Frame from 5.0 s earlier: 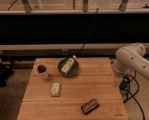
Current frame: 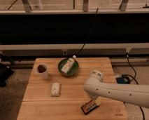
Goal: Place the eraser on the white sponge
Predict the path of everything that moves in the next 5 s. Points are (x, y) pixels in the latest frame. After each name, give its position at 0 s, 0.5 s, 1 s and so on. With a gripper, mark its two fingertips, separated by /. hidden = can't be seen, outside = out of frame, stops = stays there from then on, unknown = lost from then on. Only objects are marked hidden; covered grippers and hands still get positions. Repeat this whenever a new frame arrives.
robot's right gripper: (97, 104)/(86, 92) (97, 105)/(84, 91) (96, 103)/(86, 93) (96, 102)/(87, 93) (98, 103)/(87, 93) (100, 104)/(86, 93) (101, 107)/(87, 95) (100, 112)/(86, 99) (99, 113)/(85, 101) (95, 111)/(89, 106) (91, 107)/(90, 107)

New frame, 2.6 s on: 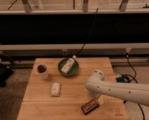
black and orange eraser: (90, 107) (90, 107) (90, 107) (90, 107) (90, 107) (89, 107) (81, 106) (70, 106) (64, 102) (60, 98) (56, 93)
robot's right gripper: (100, 104)/(86, 93) (101, 109)/(87, 97) (100, 112)/(86, 100) (98, 113)/(86, 102) (94, 110)/(90, 107) (90, 106)/(89, 106) (82, 105)/(81, 104) (70, 105)/(69, 104) (63, 102)/(61, 102) (60, 95)/(59, 95) (56, 93)/(55, 93)

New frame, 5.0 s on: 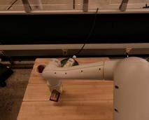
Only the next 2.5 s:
black and orange eraser: (56, 93) (55, 91) (54, 89) (53, 87) (53, 87) (54, 88)
robot's right gripper: (56, 93)/(55, 93) (53, 92)/(52, 92) (55, 90)/(50, 90) (60, 87)/(46, 87) (62, 87)/(47, 86) (65, 86)/(52, 85)

